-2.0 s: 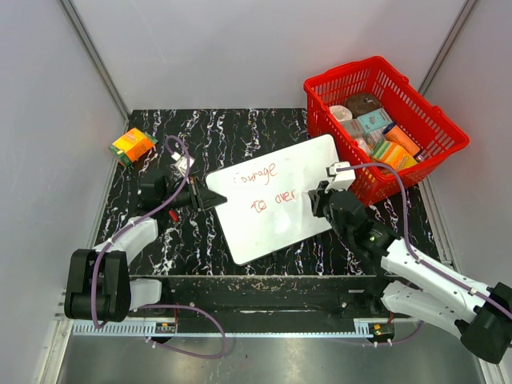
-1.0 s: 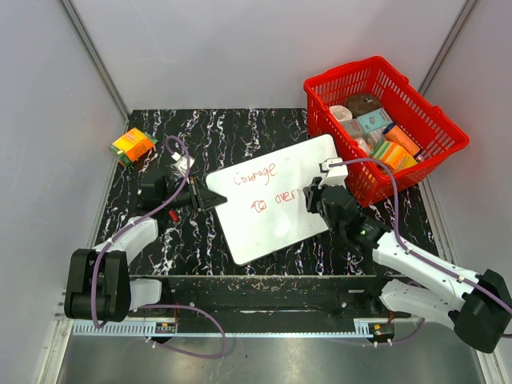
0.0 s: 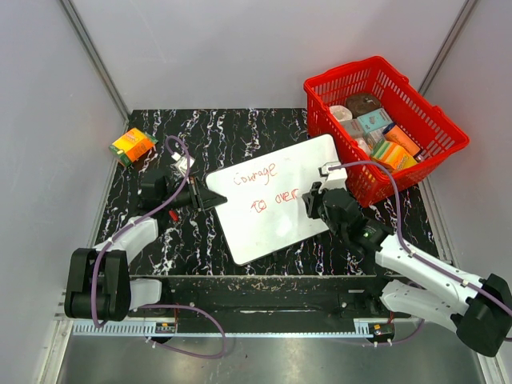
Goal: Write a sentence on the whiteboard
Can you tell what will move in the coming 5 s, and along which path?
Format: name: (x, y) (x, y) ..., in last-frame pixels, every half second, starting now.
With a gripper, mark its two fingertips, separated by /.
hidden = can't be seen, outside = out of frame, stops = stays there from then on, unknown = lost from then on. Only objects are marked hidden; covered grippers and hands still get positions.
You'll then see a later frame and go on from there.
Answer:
white marker with red ink: (314, 198) (319, 196) (321, 190) (318, 190) (319, 193) (322, 196) (322, 192) (322, 188) (323, 187) (324, 189) (325, 194)
robot's right gripper: (305, 195)/(307, 194) (310, 191)/(313, 191) (311, 186)/(314, 185) (308, 185)/(311, 185) (310, 192)/(312, 191) (313, 192)/(315, 192) (311, 187)/(314, 186) (314, 181)/(317, 181) (315, 182)/(318, 182) (315, 183)/(317, 183) (316, 190)/(318, 190)

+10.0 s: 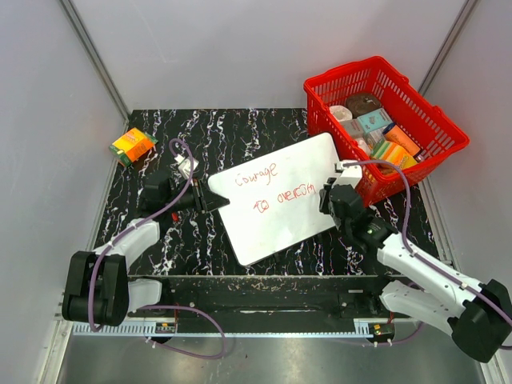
whiteboard: (281, 198) (282, 198) (282, 198) (282, 196) (272, 194) (267, 196) stops
white marker with red ink: (332, 194) (335, 183) (336, 184) (337, 184) (333, 191) (322, 192) (318, 188) (315, 185) (314, 183) (318, 181) (317, 177)
robot's left gripper: (227, 201)/(229, 201) (215, 197)/(229, 203) (230, 224)/(240, 227) (250, 230)/(250, 230) (241, 230)/(242, 230) (236, 232)/(237, 233) stops
robot's right gripper: (322, 191)/(325, 191) (328, 179)/(330, 179) (329, 181)/(331, 181) (330, 181)/(332, 181) (327, 188)/(329, 188) (314, 189)/(316, 188) (310, 185)/(312, 184) (307, 182)/(309, 182) (306, 181)/(308, 181) (310, 179)/(312, 179) (308, 175)/(310, 175)

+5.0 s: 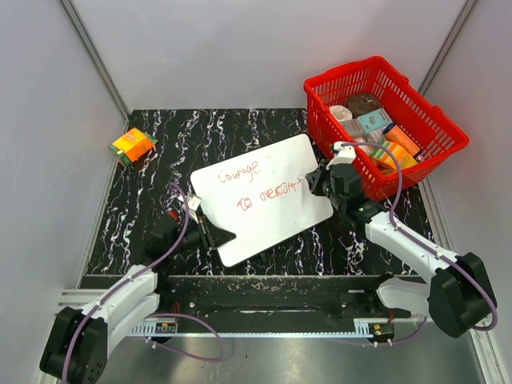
white marker with red ink: (317, 177) (315, 180) (317, 184) (319, 183) (326, 178) (326, 181) (320, 193) (307, 227) (309, 258) (309, 259) (305, 252)
robot's left gripper: (233, 235)/(235, 235) (233, 234)/(235, 235) (233, 234)/(234, 235) (233, 235)/(234, 235) (233, 235)/(234, 235) (217, 233)/(230, 234) (202, 223)/(221, 222) (170, 188)/(195, 185) (150, 166)/(179, 167) (155, 169)/(184, 171) (175, 173)/(201, 177)
robot's right gripper: (308, 175)/(310, 175) (306, 179)/(309, 179) (309, 183)/(311, 183) (312, 182)/(314, 182) (321, 175)/(323, 175) (322, 179)/(324, 179) (317, 190)/(319, 190) (305, 226)/(306, 227) (306, 257)/(308, 258) (308, 259)/(309, 260) (300, 246)/(317, 256)

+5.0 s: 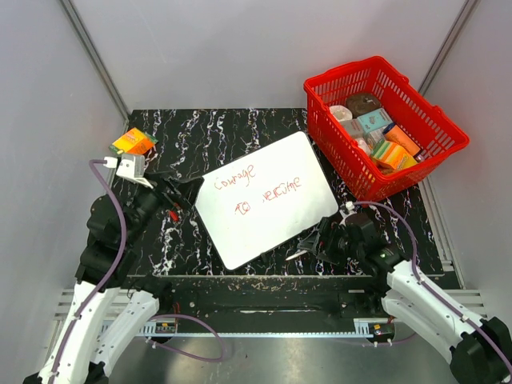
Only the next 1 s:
robot's left gripper: (176, 173)/(201, 177) (189, 174)/(213, 180) (180, 184)/(206, 183)
robot's right gripper: (299, 245)/(317, 255) (301, 231)/(322, 237) (317, 203)/(343, 207)

